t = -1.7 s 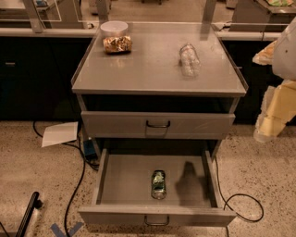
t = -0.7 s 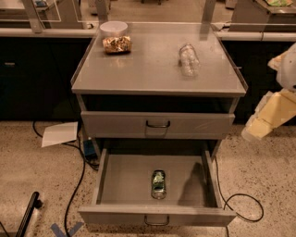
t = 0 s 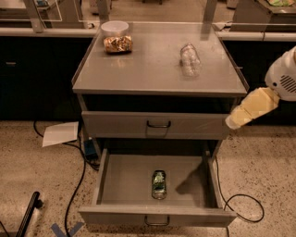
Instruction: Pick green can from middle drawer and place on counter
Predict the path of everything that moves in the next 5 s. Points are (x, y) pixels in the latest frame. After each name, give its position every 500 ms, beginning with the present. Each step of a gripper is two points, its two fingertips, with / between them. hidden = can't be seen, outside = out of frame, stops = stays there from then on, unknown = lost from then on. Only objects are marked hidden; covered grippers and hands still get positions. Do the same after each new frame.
robot gripper with yellow fingers: (230, 124)/(230, 120) (229, 124)/(229, 121) (209, 128)/(210, 126) (189, 134)/(190, 133) (182, 139)/(184, 139) (176, 145)/(178, 145) (170, 152)/(173, 152) (167, 157)/(171, 158) (165, 158)/(171, 160) (162, 161)/(170, 165) (158, 167)/(167, 174)

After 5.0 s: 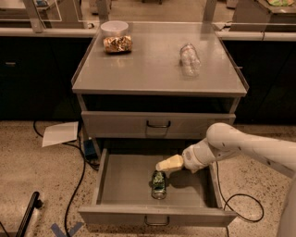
robot gripper with yellow fingers: (158, 167)/(167, 174) (156, 171)/(166, 177) (155, 176)/(165, 181) (147, 181)/(164, 185) (142, 182)/(163, 186) (137, 182)/(164, 185) (138, 184)/(168, 186) (140, 185)/(174, 186) (142, 186)/(176, 187) (144, 187)/(176, 186) (151, 188)/(174, 186)

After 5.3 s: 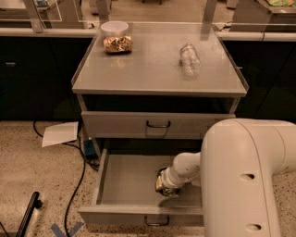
green can: (166, 181) (167, 181) (167, 181) (168, 179) (168, 177) (170, 175) (172, 174) (169, 173) (167, 172) (151, 171) (142, 167)
robot gripper with yellow fingers: (158, 188)/(172, 186) (159, 188)/(172, 186) (159, 188)/(172, 186) (160, 186)/(172, 184) (161, 184)/(173, 182) (163, 182)/(175, 180) (166, 181)/(177, 179) (163, 182)/(175, 179) (161, 181)/(173, 178) (144, 185)/(158, 182) (136, 183)/(151, 180)

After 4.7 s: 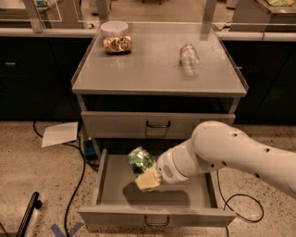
green can: (145, 168) (141, 166) (140, 152) (139, 129) (137, 98) (137, 96) (139, 85) (143, 72) (146, 61) (145, 49) (146, 46)
robot gripper with yellow fingers: (139, 184)/(153, 181) (135, 182)/(150, 179) (134, 169)/(148, 167) (132, 147)/(147, 145) (129, 118)/(145, 117) (129, 117)/(145, 115) (132, 105)/(148, 103) (137, 90)/(151, 89) (140, 77)/(154, 76) (139, 64)/(154, 63) (141, 61)/(155, 59)

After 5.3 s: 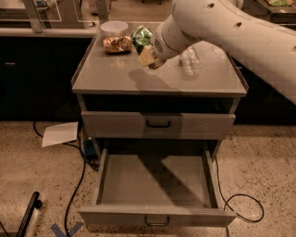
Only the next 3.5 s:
green can: (148, 47) (151, 45) (154, 44) (155, 48) (156, 52) (156, 52) (154, 52) (147, 58)
robot gripper with yellow fingers: (142, 62)/(156, 60) (145, 58)/(159, 57) (147, 56)/(160, 55) (147, 60)/(161, 59) (148, 63)/(161, 62) (148, 63)/(161, 62) (147, 64)/(162, 62) (137, 66)/(167, 60)

